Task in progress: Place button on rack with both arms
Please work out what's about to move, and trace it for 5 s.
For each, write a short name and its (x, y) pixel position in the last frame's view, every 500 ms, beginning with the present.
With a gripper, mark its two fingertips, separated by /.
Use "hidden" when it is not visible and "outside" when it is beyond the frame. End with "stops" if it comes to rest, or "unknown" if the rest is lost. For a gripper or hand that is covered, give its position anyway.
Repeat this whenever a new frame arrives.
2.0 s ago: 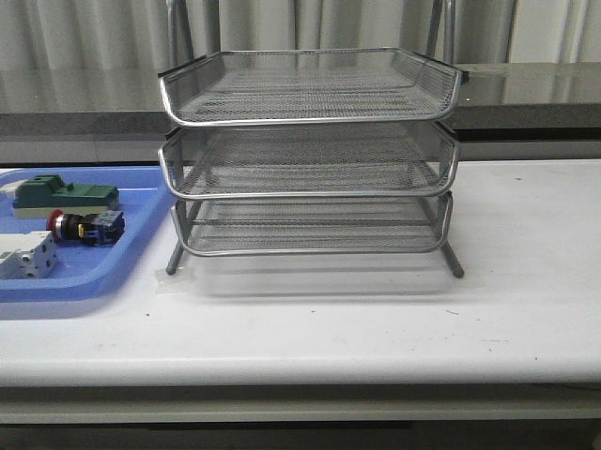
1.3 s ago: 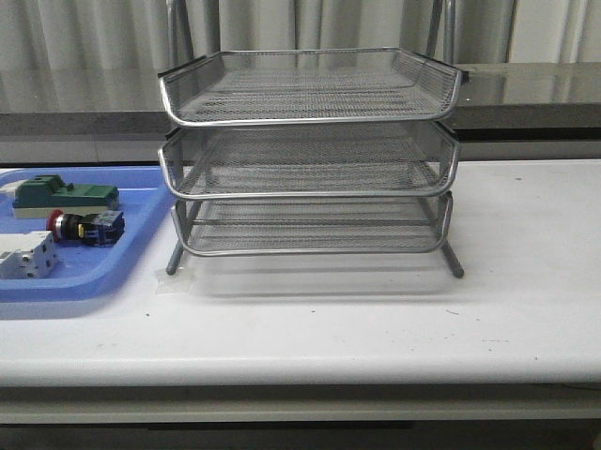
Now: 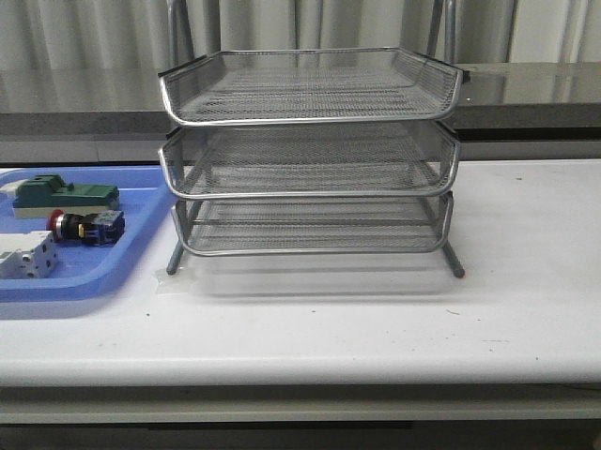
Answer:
silver wire mesh tray: (310, 159) (310, 159) (310, 159) (310, 159) (310, 159) (310, 159) (310, 159) (308, 159) (309, 169) (310, 189) (311, 204)
robot's right gripper: outside outside outside (489, 104)/(543, 147) (419, 153)/(458, 195) (395, 190)/(431, 230) (392, 172)/(421, 206) (402, 182)/(415, 197) (411, 209)/(424, 225) (451, 260)/(466, 278) (439, 259)/(482, 304)

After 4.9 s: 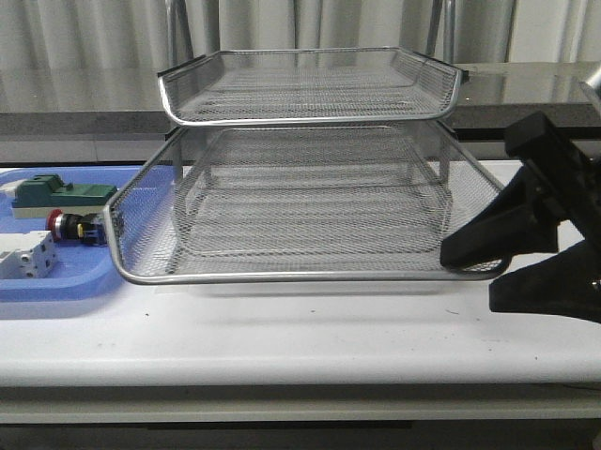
robot's right gripper: (448, 262)/(487, 302) (456, 315)/(507, 354) outside outside outside outside outside stops

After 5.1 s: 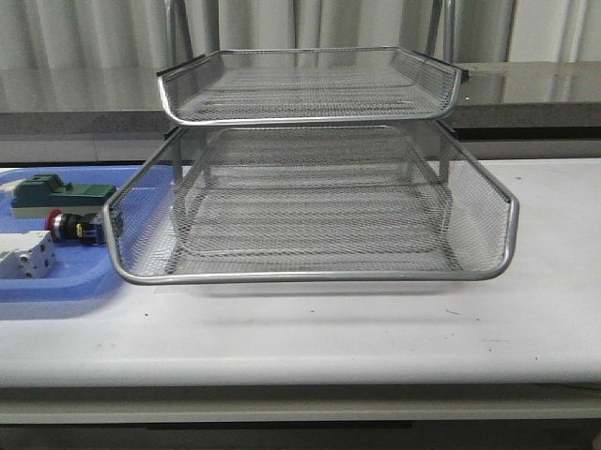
red-capped push button switch: (85, 228) (85, 228) (85, 228) (85, 228) (85, 228) (85, 228) (85, 228) (82, 200) (69, 142) (36, 57) (144, 85)
robot's left gripper: outside outside outside outside/(38, 117) (82, 167)/(101, 184) (89, 202)/(103, 224) (91, 229)/(105, 252) (90, 230)/(96, 241) (87, 147)/(95, 156) (47, 58)/(58, 69) (110, 45)/(117, 55)

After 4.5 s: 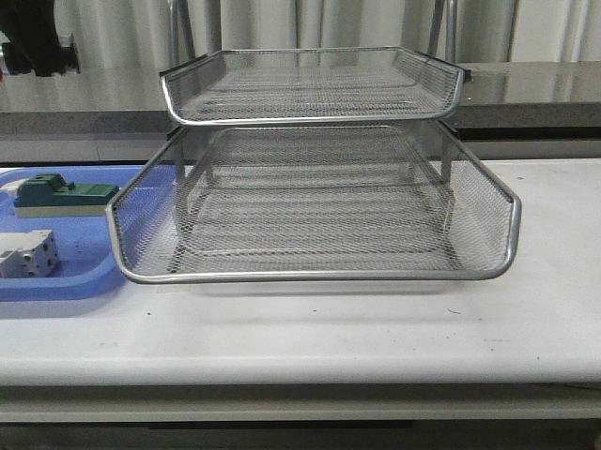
red-capped push button switch: (36, 57) (144, 85) (252, 113) (299, 175) (316, 206) stops
robot's left gripper: (47, 58)/(58, 69) (110, 45)/(117, 55) (272, 112)/(282, 125) (323, 178)/(335, 195) (320, 174)/(339, 201) (291, 73)/(314, 89) outside outside outside outside outside

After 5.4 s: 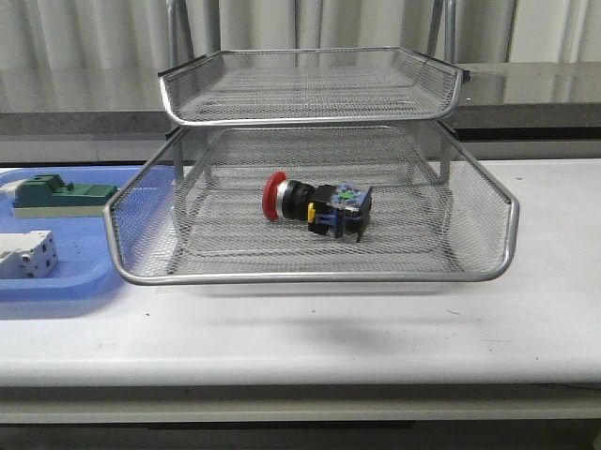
red-capped push button switch: (316, 206) (316, 206) (316, 206) (316, 206) (316, 206) (316, 195) (316, 167) (316, 155) stops
silver wire mesh tray: (311, 204) (311, 204) (311, 204) (311, 204) (311, 204) (311, 195) (311, 170) (310, 160) stops
robot's right gripper: outside outside (588, 213)/(588, 213) (407, 325)/(407, 325) (306, 366)/(306, 366) (282, 330)/(282, 330) (308, 249)/(308, 249) (320, 247)/(320, 247) (358, 125)/(358, 125) outside outside

